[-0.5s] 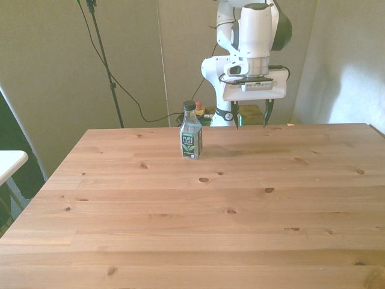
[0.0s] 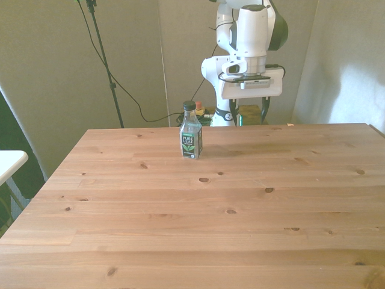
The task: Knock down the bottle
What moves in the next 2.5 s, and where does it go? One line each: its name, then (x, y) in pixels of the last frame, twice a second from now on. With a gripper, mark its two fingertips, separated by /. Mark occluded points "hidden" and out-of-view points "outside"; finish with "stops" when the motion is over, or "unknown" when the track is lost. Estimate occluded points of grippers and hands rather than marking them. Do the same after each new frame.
clear tea bottle with green cap: (191, 134) (191, 134) (191, 134) (191, 134) (188, 137) (186, 141)
robot gripper: (236, 126)/(262, 125) (209, 110)/(224, 110) (198, 107)/(203, 107) (192, 108)/(194, 108) (185, 117)/(187, 117) (180, 125)/(182, 125)

